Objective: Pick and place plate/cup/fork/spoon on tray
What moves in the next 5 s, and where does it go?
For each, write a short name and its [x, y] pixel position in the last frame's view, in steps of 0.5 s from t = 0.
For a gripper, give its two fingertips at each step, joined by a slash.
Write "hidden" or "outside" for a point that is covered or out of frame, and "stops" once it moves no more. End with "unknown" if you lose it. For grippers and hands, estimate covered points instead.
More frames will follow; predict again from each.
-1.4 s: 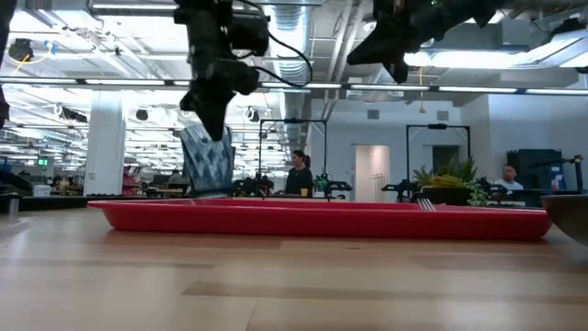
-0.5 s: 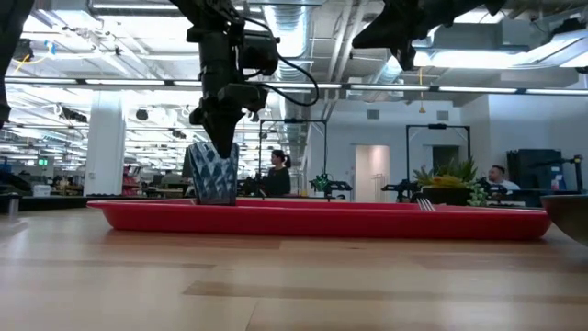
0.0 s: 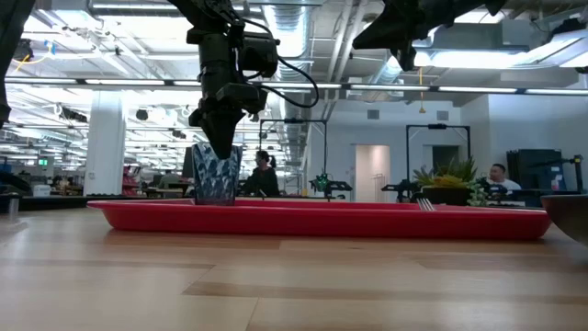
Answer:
robot's left gripper: [222, 158]/[224, 158] [218, 158]/[223, 156] [221, 134]/[226, 131] [220, 80]/[223, 77] [227, 52]/[227, 52] [217, 84]/[217, 84] [200, 82]/[200, 81] [140, 86]/[140, 86] [118, 86]/[118, 86] outside outside
robot's right gripper: [356, 45]/[356, 45] [359, 49]/[359, 51] [359, 49]/[359, 52] [364, 62]/[364, 62] [361, 77]/[361, 77] [369, 85]/[369, 90] [380, 109]/[380, 110] [397, 118]/[397, 118] [399, 111]/[399, 111] [404, 119]/[404, 120] [406, 118]/[405, 118]

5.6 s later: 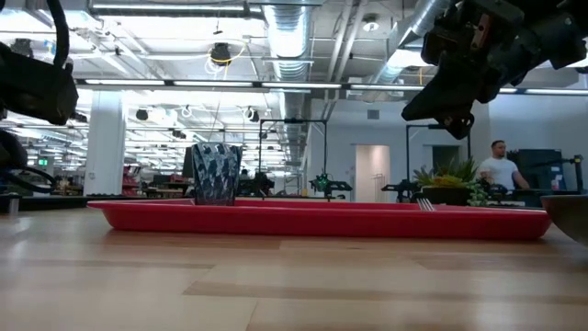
metal spoon: hidden hidden [140, 123] [306, 88] [362, 67] [367, 66] [401, 129] [411, 191] [410, 197] [410, 203] [410, 209]
robot's left gripper: outside outside [153, 97]/[153, 97] [284, 75]/[284, 75] [349, 53]/[349, 53] [351, 52]/[351, 52] [325, 45]/[330, 28] [323, 36]/[327, 24] stops
robot's right gripper: [405, 116]/[405, 117] [405, 116]/[405, 117] [406, 94]/[406, 96] [374, 41]/[373, 59] [357, 43]/[357, 72] [352, 63]/[353, 67] [381, 122]/[382, 123] [405, 186]/[406, 187] [411, 204]/[415, 208] [412, 206]/[417, 210] [413, 207]/[419, 211]

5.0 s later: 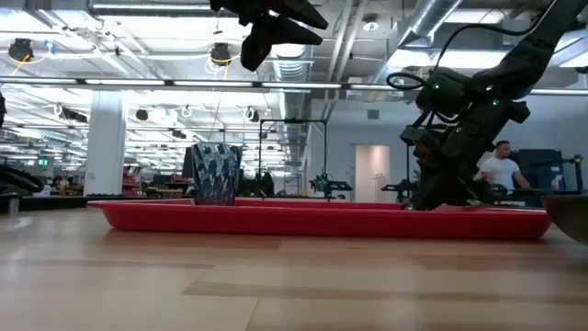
dark brown plate: [570, 217] [570, 217] [570, 217] [570, 217] [570, 217] [570, 217] [570, 217] [570, 217] [570, 214] [553, 186] [488, 97]
robot's left gripper: [321, 39]/[325, 28] [321, 40]/[325, 28] [318, 37]/[322, 26] [322, 14]/[323, 9] outside outside outside outside outside outside outside
robot's right gripper: [413, 207]/[419, 211] [411, 205]/[421, 212] [398, 182]/[412, 194] [447, 147]/[448, 148] [540, 122]/[540, 122] outside outside outside outside outside outside

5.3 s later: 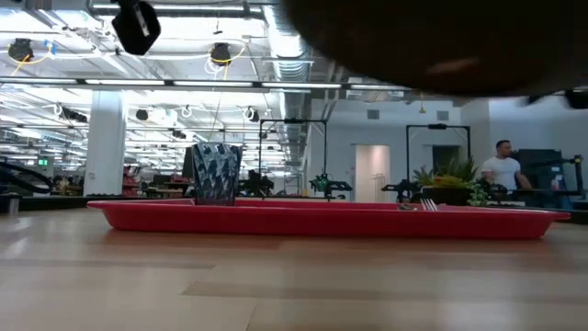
dark brown plate: [445, 37] [325, 167] [298, 197] [298, 200] [304, 200] stops
robot's left gripper: outside outside outside outside outside [173, 5]/[173, 5] [190, 49]/[190, 49] [186, 82]/[186, 82] [166, 80]/[166, 80] [158, 88]/[158, 88] [157, 87]/[157, 87]
robot's right gripper: [525, 96]/[526, 98] [392, 176]/[393, 177] [380, 201]/[381, 202] [380, 204]/[385, 206] [383, 192]/[399, 199] [383, 133]/[385, 134] [376, 85]/[376, 86] [407, 93]/[407, 93] [433, 67]/[433, 67] [445, 74]/[445, 74] [449, 97]/[447, 100]

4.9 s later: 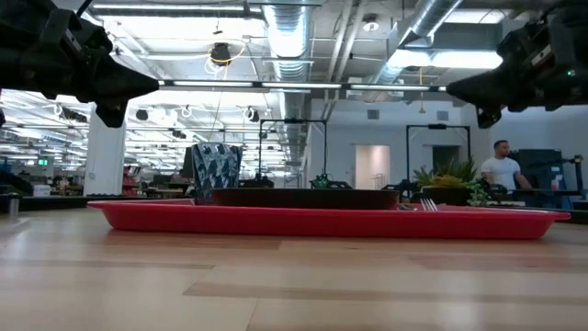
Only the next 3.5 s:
robot's right gripper: [447, 89]/[446, 91] [451, 123]/[450, 125] stops

